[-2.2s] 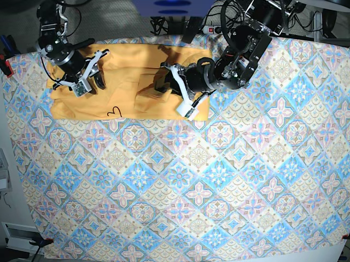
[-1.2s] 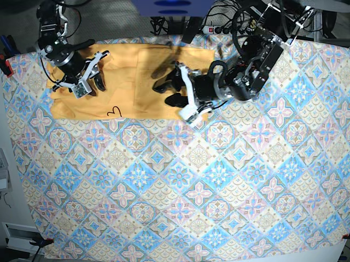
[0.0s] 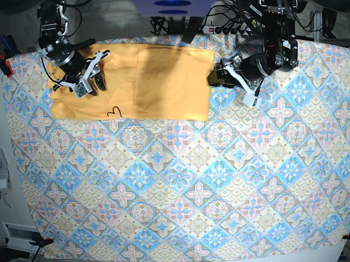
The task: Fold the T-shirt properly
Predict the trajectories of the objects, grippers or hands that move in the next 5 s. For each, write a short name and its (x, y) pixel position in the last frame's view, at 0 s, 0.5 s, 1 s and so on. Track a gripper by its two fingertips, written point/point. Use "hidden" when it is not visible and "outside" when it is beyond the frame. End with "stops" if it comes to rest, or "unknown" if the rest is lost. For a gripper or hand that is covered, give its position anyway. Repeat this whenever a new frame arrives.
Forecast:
yellow T-shirt: (130, 81) (130, 81) (130, 81) (131, 82) (134, 84) (148, 87) (165, 90) (168, 91) (168, 91) (168, 90) (167, 94)
robot's left gripper: (221, 79)/(208, 76) (222, 85)/(202, 81) (215, 83)/(198, 81) (203, 89)/(187, 87) (194, 84)/(191, 84) (230, 89)/(227, 89) stops
robot's right gripper: (102, 84)/(95, 89) (102, 84)/(95, 88) (102, 84)/(95, 89) (102, 84)/(95, 89) (102, 84)/(95, 89) (92, 90)/(84, 94) (86, 105)/(72, 109) (95, 89)/(79, 92) (102, 92)/(87, 94) (117, 91)/(104, 93) (114, 88)/(112, 89)

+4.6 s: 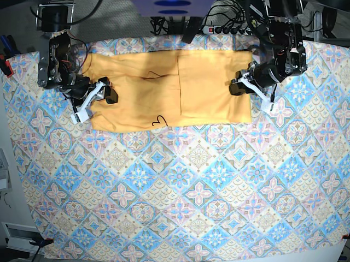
yellow T-shirt: (168, 90) (166, 95) (164, 101) (171, 103) (180, 103) (183, 102) (182, 102) (182, 102) (185, 102) stops
robot's left gripper: (232, 87)/(229, 87) (232, 87)/(229, 87) (212, 94)/(210, 93) (202, 101)/(199, 101) (201, 101)/(199, 101) (202, 101)/(199, 101) (202, 98)/(200, 98) (211, 97)/(200, 97) (212, 95)/(201, 95) (224, 100)/(214, 102) (227, 98)/(217, 100)
robot's right gripper: (118, 90)/(105, 93) (114, 90)/(112, 91) (116, 108)/(115, 109) (158, 114)/(156, 115) (186, 102)/(184, 104) (201, 98)/(194, 107) (200, 121)/(187, 136) (135, 112)/(120, 123) (146, 91)/(145, 92) (193, 76)/(192, 78) (178, 96)/(177, 98)

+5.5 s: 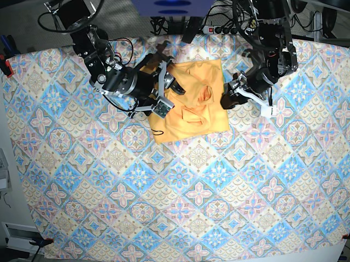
robot's left gripper: (231, 99)/(220, 101) (232, 101)/(221, 103) (232, 101)/(221, 103) (230, 99)/(220, 102) (229, 99)/(220, 101) (229, 99)/(219, 102) (229, 99)/(219, 102) (229, 100)/(219, 103) (251, 107)/(241, 110) (251, 124)/(241, 128) (248, 134)/(238, 138)
robot's right gripper: (177, 88)/(168, 100) (194, 90)/(187, 102) (186, 91)/(186, 91) (182, 81)/(178, 88) (184, 78)/(176, 92) (189, 70)/(182, 85) (190, 76)/(189, 78) (189, 76)/(188, 82) (184, 87)/(181, 97) (181, 78)/(181, 85) (171, 96)/(168, 102)

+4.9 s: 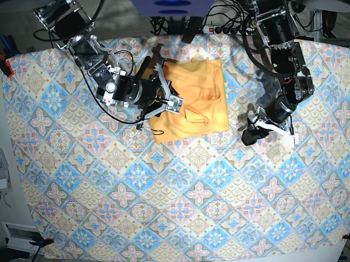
yellow T-shirt: (186, 101) (185, 99) (185, 99) (185, 99) (185, 99) (185, 99) (185, 99) (185, 99) (186, 100) (193, 104) (198, 104)
robot's left gripper: (250, 134)/(240, 137) (228, 135)/(217, 136) (223, 129)/(204, 128) (209, 121)/(190, 115) (206, 121)/(201, 119) (214, 130)/(210, 129) (220, 130)/(216, 128) (220, 115)/(202, 106) (206, 116)/(198, 112) (220, 124)/(217, 123) (223, 119)/(221, 118)
robot's right gripper: (170, 95)/(167, 101) (186, 77)/(184, 84) (177, 81)/(175, 87) (175, 81)/(173, 87) (176, 81)/(173, 87) (175, 80)/(173, 87) (174, 83)/(172, 89) (178, 84)/(176, 90) (178, 84)/(175, 90) (177, 84)/(175, 90) (171, 90)/(168, 96)

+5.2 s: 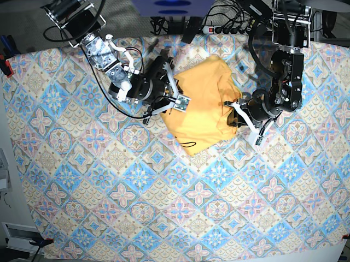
yellow T-shirt: (201, 104) (206, 102) (212, 99) (215, 98) (217, 97) (219, 97) (218, 98) (213, 103) (209, 109) (206, 115) (206, 120)
robot's left gripper: (232, 116)/(229, 115) (241, 103)/(238, 102) (248, 99)/(245, 98) (278, 90)/(276, 89) (270, 95)/(268, 95) (245, 75)/(243, 75) (234, 74)/(232, 73) (236, 79)/(234, 78) (237, 105)/(235, 105) (224, 141)/(222, 140) (236, 118)/(233, 117)
robot's right gripper: (174, 92)/(171, 98) (176, 105)/(172, 110) (170, 99)/(165, 103) (170, 99)/(166, 103) (169, 97)/(165, 102) (175, 110)/(171, 115) (212, 122)/(209, 127) (215, 117)/(214, 118) (181, 121)/(181, 121) (153, 125)/(153, 126) (161, 146)/(160, 146)

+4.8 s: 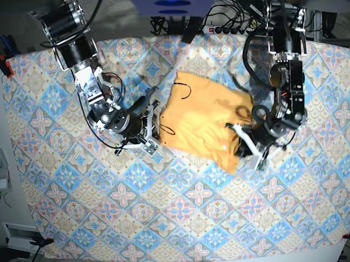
yellow T-shirt: (206, 120) (206, 120) (207, 120) (201, 129) (194, 138) (192, 140) (192, 140) (187, 146) (177, 155) (153, 168) (130, 178)
robot's left gripper: (236, 148)/(234, 147) (230, 96)/(228, 95) (223, 94)/(221, 93) (223, 126)/(222, 125) (215, 140)/(213, 139) (256, 134)/(254, 133) (277, 85)/(275, 85) (277, 69)/(275, 70) (277, 71)/(275, 72) stops
robot's right gripper: (153, 136)/(152, 136) (163, 149)/(163, 150) (162, 134)/(162, 135) (144, 116)/(143, 117) (140, 111)/(140, 111) (194, 100)/(193, 100) (235, 99)/(235, 100) (225, 108)/(225, 108) (209, 129)/(209, 130) (169, 149)/(169, 149) (138, 165)/(138, 165)

